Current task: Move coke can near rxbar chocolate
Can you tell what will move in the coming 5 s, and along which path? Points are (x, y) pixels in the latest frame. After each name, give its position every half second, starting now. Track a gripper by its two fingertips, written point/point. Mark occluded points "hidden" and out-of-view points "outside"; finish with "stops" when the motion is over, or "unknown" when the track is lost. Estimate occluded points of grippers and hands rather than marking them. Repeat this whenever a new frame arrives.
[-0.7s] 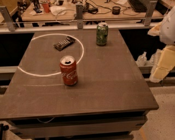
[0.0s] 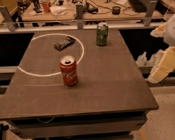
robot gripper: (151, 81)/(151, 34) (144, 91)/(154, 46) (137, 101)/(157, 58) (126, 101)/(147, 56) (120, 99)/(141, 54) (114, 101)/(134, 55) (100, 103)/(120, 58) (87, 101)/(106, 59) (77, 96)/(98, 56) (70, 92)/(94, 54) (67, 90)/(92, 53)

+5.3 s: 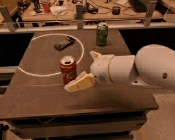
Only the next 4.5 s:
red coke can: (69, 71) (69, 71) (69, 71) (69, 71) (68, 71) (74, 62) (79, 53) (82, 45) (83, 40) (81, 37)
robot gripper: (65, 88)/(90, 52) (61, 86)/(86, 52) (58, 84)/(80, 54) (56, 81)/(74, 56) (58, 75)/(71, 59) (64, 65)/(77, 51) (69, 56)/(82, 43) (73, 46)/(85, 36) (74, 41)/(85, 32) (72, 37)/(83, 29)

